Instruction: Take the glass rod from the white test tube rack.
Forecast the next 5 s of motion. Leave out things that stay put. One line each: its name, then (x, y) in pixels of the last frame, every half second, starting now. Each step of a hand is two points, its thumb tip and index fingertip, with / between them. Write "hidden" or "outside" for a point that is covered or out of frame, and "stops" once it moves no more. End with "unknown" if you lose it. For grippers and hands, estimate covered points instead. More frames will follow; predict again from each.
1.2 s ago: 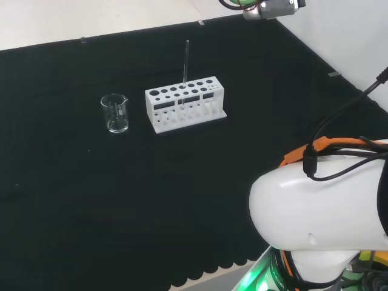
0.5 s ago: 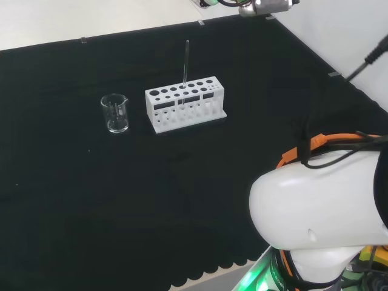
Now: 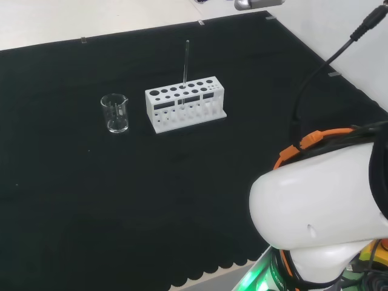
five-fingered robot hand: outside outside outside (200, 5)/(203, 0) (197, 11)/(200, 0) (195, 16)/(196, 0) (189, 21)/(190, 0) (185, 26)/(186, 2) (181, 32)/(182, 5) (179, 40)/(180, 15) (180, 45)/(179, 22)

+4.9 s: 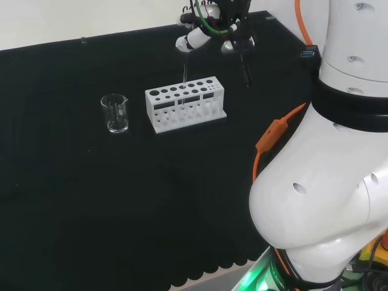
clear glass rod: (185, 75) (185, 75) (185, 75) (185, 75) (185, 75) (185, 75) (185, 75) (185, 75) (185, 72) (183, 57) (180, 47)
five-fingered robot hand: (179, 44)/(179, 21) (181, 46)/(179, 25) (183, 48)/(179, 30) (184, 50)/(180, 34) (184, 50)/(181, 38) (184, 51)/(182, 42) (185, 51)/(183, 44) (185, 50)/(184, 43) (185, 48)/(182, 41) (182, 37)/(179, 30) (181, 26)/(179, 19)

